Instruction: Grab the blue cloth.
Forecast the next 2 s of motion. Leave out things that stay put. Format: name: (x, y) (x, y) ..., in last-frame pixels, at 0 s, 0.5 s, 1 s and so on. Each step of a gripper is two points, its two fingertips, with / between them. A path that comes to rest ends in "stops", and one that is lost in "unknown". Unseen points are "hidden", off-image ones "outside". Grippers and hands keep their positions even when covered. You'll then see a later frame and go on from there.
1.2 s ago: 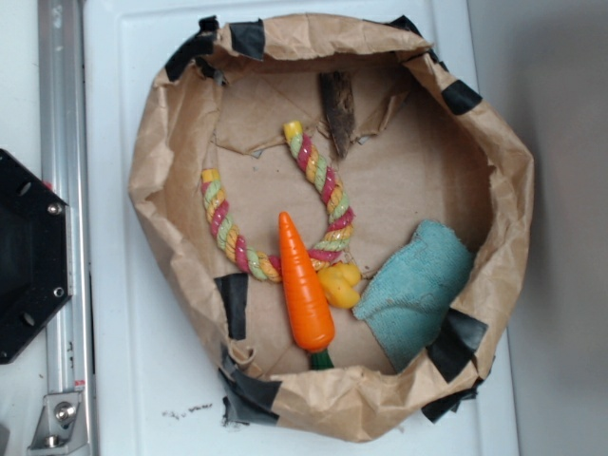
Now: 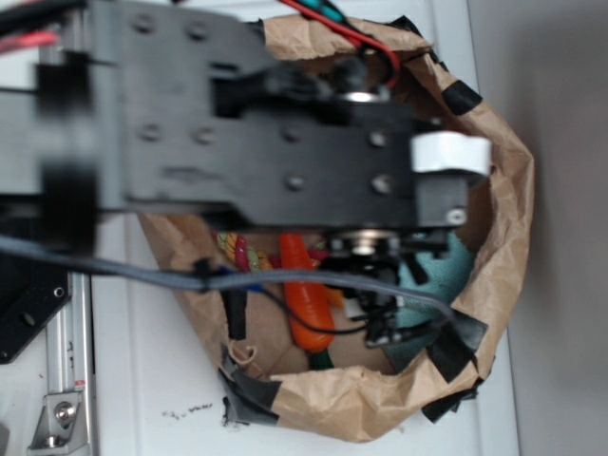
robot's right gripper: (354, 185)/(378, 290) (410, 202)/(420, 293) (405, 251)/(404, 337) (409, 281)/(399, 352) (437, 274)/(431, 316)

